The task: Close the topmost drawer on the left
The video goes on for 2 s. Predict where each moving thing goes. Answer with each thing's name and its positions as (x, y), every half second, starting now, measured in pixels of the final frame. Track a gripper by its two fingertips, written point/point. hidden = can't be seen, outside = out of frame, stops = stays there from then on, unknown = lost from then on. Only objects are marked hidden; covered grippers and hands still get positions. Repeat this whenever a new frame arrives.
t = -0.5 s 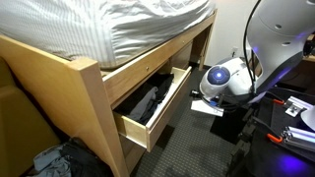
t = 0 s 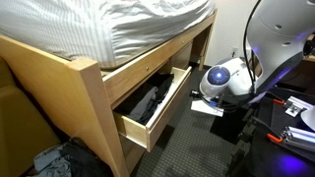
wooden drawer with clothes: (152, 106) (152, 106) (151, 106) (145, 102) (139, 98)
gripper: (209, 101)/(194, 98) (198, 116)/(182, 113) (196, 117)/(181, 114) (178, 103)/(165, 97) (174, 97)/(162, 90)

